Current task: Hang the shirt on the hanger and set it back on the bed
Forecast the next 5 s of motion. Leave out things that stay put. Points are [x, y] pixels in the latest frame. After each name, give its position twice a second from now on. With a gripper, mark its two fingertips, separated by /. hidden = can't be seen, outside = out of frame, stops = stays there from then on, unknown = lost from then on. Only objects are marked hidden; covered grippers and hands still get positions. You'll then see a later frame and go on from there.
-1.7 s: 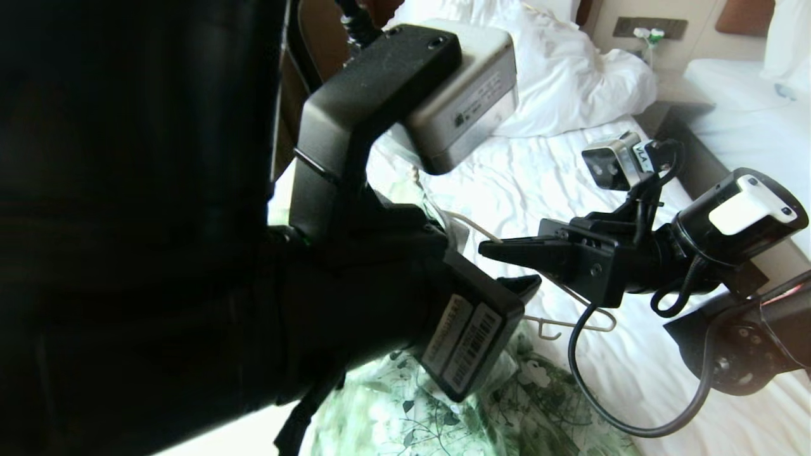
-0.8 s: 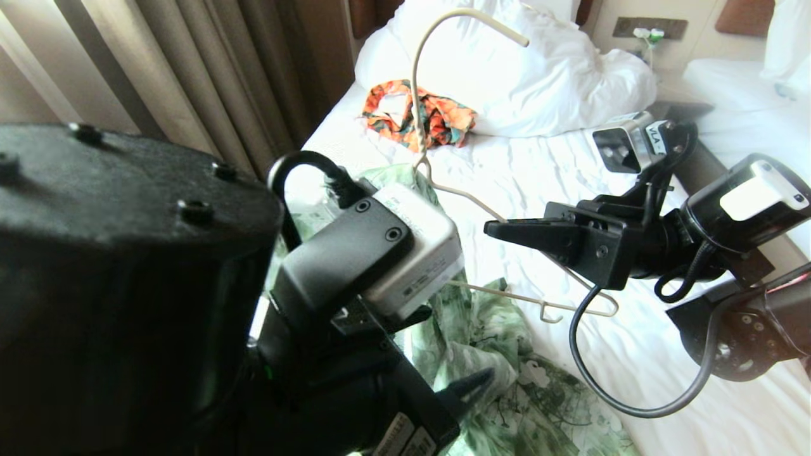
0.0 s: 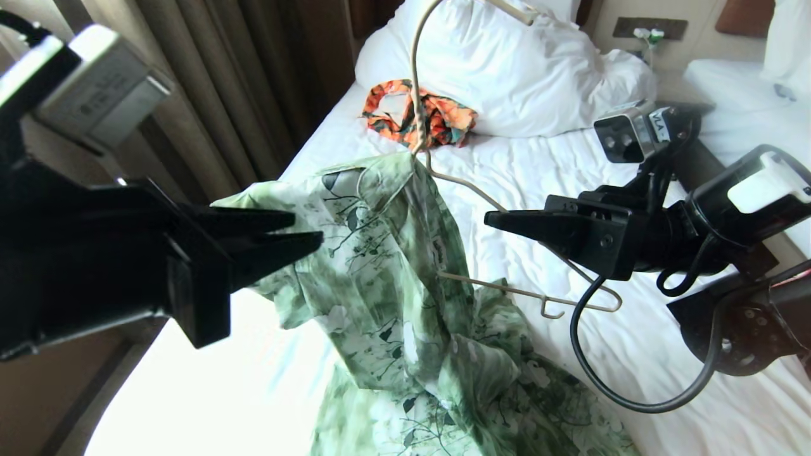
green floral shirt: [416, 334] [412, 331] [411, 329] [411, 329] [411, 332] [403, 334] [397, 333] [393, 331] [388, 331] [383, 333] [377, 334]
beige wire hanger: [428, 203] [425, 200] [424, 200] [424, 200] [424, 204] [426, 215] [425, 220] [424, 217] [424, 212] [418, 203] [405, 189]
robot's left gripper: [287, 219]/[313, 238] [244, 157]/[287, 209] [311, 140]/[359, 197] [347, 171]/[392, 232] [365, 184]/[395, 226] [375, 199]/[382, 208] [371, 193]/[377, 202] [367, 187]/[373, 196] [369, 188]/[376, 195] [368, 182]/[373, 184] [366, 190]/[370, 191]
robot's right gripper: [473, 215]/[472, 215] [473, 212]/[472, 211] [471, 215]/[470, 214] [471, 215]/[470, 214] [471, 215]/[470, 214] [473, 216]/[471, 215] [474, 225]/[473, 223] [493, 248]/[465, 220] [540, 204]/[506, 189] [613, 182]/[562, 175] [664, 155]/[629, 171]

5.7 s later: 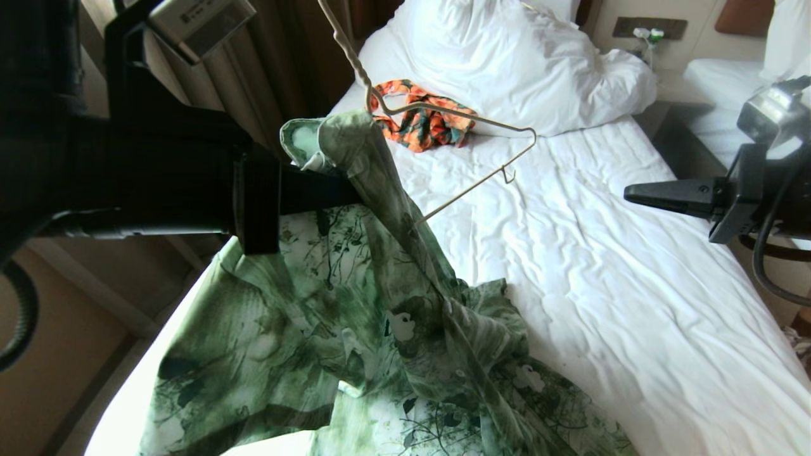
green floral shirt: [370, 336] [370, 332] [375, 334] [374, 333] [373, 332] [371, 332] [378, 330] [393, 342] [410, 359] [416, 358] [420, 355]
beige wire hanger: [387, 171] [385, 167] [394, 171] [393, 167] [392, 163] [378, 162] [384, 178] [395, 209] [404, 242] [407, 254] [410, 261]
robot's left gripper: [365, 190]/[368, 192] [368, 186]/[371, 188] [376, 190]/[380, 192] [377, 189]/[380, 191] [373, 182]/[376, 184] [360, 179]/[363, 181] [369, 193]/[373, 195] [375, 236]/[379, 238] [393, 263]/[397, 265] [393, 311]/[397, 314] [386, 312]/[390, 315]
robot's right gripper: [615, 189]/[615, 190] [559, 252]/[559, 252] [497, 281]/[510, 279] [440, 288]/[472, 279] [420, 308]/[446, 299] [455, 288]/[456, 288] [494, 253]/[495, 254] [516, 234]/[517, 234] [519, 223]/[520, 223] [517, 223]/[518, 224] [525, 223]/[526, 223]

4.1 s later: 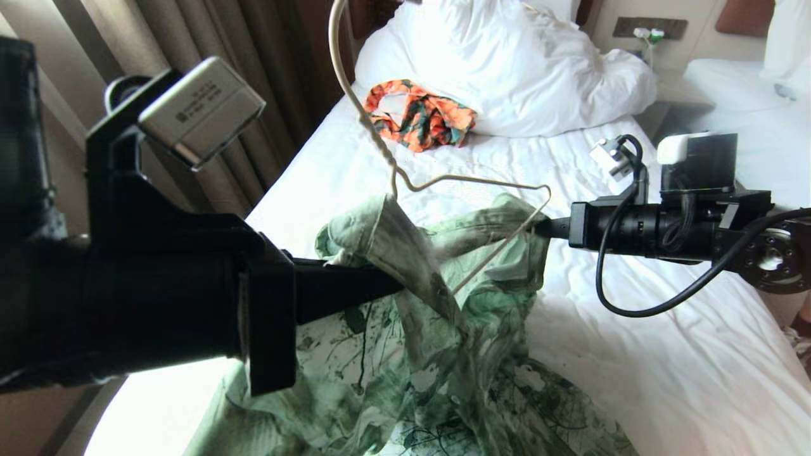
green floral shirt: [412, 361] [416, 358] [421, 355] [423, 351] [416, 346] [402, 342] [395, 342] [412, 344] [411, 345] [409, 341] [406, 336]
beige wire hanger: [405, 247] [408, 255] [410, 262] [411, 266] [409, 254] [402, 246] [405, 242] [432, 238] [421, 247] [412, 248] [405, 243]
robot's left gripper: [394, 275]/[397, 277] [392, 315]/[395, 317] [386, 309]/[390, 312] [382, 291]/[386, 293] [375, 273]/[379, 276] [357, 254]/[362, 257] [358, 243]/[362, 246] [390, 239]/[395, 243] [382, 252]/[387, 256] [353, 242]/[357, 246] [351, 243]/[355, 247]
robot's right gripper: [519, 223]/[520, 223] [518, 222]/[519, 222] [527, 223]/[528, 223] [542, 208]/[542, 209] [554, 197]/[555, 197] [554, 200]/[555, 201] [550, 203]/[551, 203] [545, 194]/[546, 195] [558, 191]/[559, 192] [556, 204]/[557, 204] [558, 208]/[559, 208]

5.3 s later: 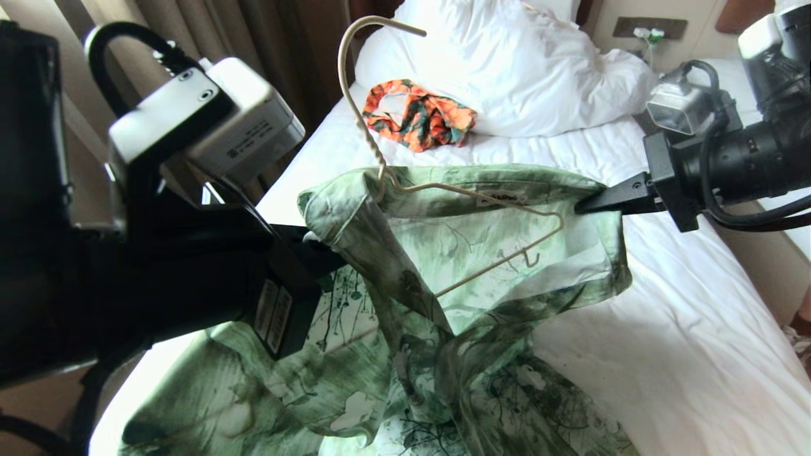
green floral shirt: [408, 334] [418, 333] [452, 330] [493, 316] [507, 291] [507, 261] [505, 238] [494, 241] [487, 245] stops
beige wire hanger: [404, 243] [409, 239] [434, 233] [471, 216] [485, 187] [487, 155] [483, 129] [470, 123] [467, 124] [474, 128] [479, 129]
robot's left gripper: [351, 239]/[355, 243] [357, 235]/[361, 239] [401, 244]/[406, 248] [463, 240]/[468, 243] [491, 213]/[496, 215] [488, 186]/[494, 188] [480, 158]/[486, 159] [469, 145]/[474, 146] [471, 151]/[476, 152] [474, 141]/[480, 141] [479, 150]/[484, 151]
robot's right gripper: [571, 206]/[571, 207] [571, 211]/[572, 212] [554, 180]/[555, 181] [554, 144]/[555, 145] [541, 136]/[542, 137] [523, 218]/[524, 219] [530, 230]/[531, 230] [539, 207]/[566, 223] [622, 104]/[637, 136] [592, 38]/[593, 38] [532, 24]/[550, 17]

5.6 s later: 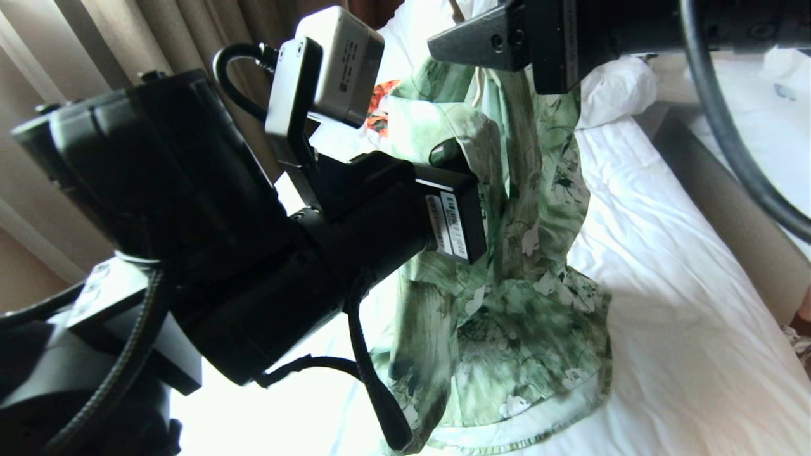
green floral shirt: [485, 251] [485, 249] [478, 253] [477, 268] [471, 273] [467, 276] [478, 272] [482, 266] [486, 255] [489, 243] [490, 234]
beige wire hanger: [484, 129] [485, 124] [476, 124] [473, 128] [473, 129] [484, 126] [508, 123] [527, 119] [533, 116] [538, 113] [541, 113]
robot's left gripper: [483, 150]/[489, 151] [481, 148]/[486, 149] [476, 152]/[481, 153] [453, 150]/[500, 160] [404, 158]/[478, 181] [344, 134]/[430, 158] [303, 154]/[350, 169] [247, 225]/[249, 226] [221, 256]/[222, 257] [213, 260]/[215, 260] [206, 283]/[207, 284]
robot's right gripper: [412, 23]/outside [394, 26]/[436, 3] [402, 23]/[409, 19] [394, 24]/[401, 20] [406, 28]/[412, 25] [435, 33]/[440, 30] [473, 33]/[478, 30] [512, 28]/[517, 27] [546, 4]/[551, 3] stops

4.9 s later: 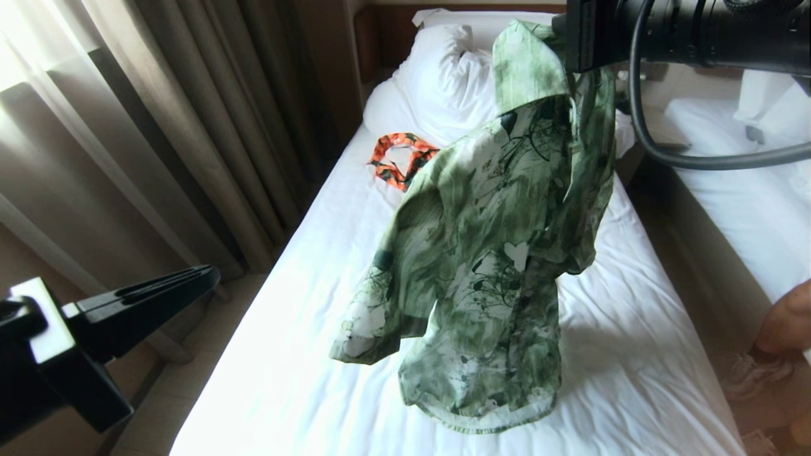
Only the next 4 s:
green floral shirt: [492, 234] [485, 235] [479, 235] [475, 237] [476, 235] [476, 233] [463, 234] [448, 235] [440, 233]
beige wire hanger: [542, 111] [538, 118] [534, 124] [527, 131] [529, 129] [531, 126] [534, 125] [539, 123] [544, 120]
robot's left gripper: [209, 273]/[210, 274] [192, 289]/[193, 290] [227, 271]/[228, 272] [300, 284]/[339, 322] [343, 281]/[402, 332] [358, 283]/[389, 308] [309, 279]/[311, 279] [263, 254]/[264, 255] [246, 246]/[248, 247]
robot's right gripper: [546, 10]/[552, 9] [544, 17]/[549, 16] [542, 28]/[547, 27] [527, 45]/[532, 44] [529, 41]/[534, 40] [530, 39]/[536, 38] [535, 35]/[540, 34] [542, 34]/[547, 33] [550, 25]/[555, 24]

